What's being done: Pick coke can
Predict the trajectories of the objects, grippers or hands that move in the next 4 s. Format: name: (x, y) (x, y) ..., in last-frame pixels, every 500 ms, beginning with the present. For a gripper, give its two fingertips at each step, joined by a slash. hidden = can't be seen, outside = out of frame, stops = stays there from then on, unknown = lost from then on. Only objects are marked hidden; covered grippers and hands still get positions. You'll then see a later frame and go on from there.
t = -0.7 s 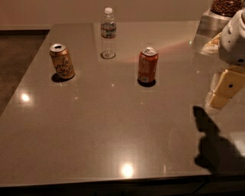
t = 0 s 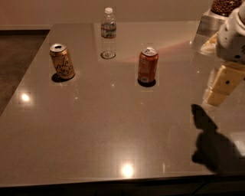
red coke can: (148, 66) (148, 66) (148, 66) (148, 66) (148, 66) (148, 66) (147, 62) (147, 57) (146, 51)
robot gripper: (208, 106)/(202, 50) (193, 98)/(197, 49) (177, 90)/(192, 49) (162, 82)/(185, 47) (149, 75)/(173, 44) (139, 70)/(163, 41) (135, 63)/(157, 38) (135, 54)/(154, 35) (134, 44)/(150, 32)

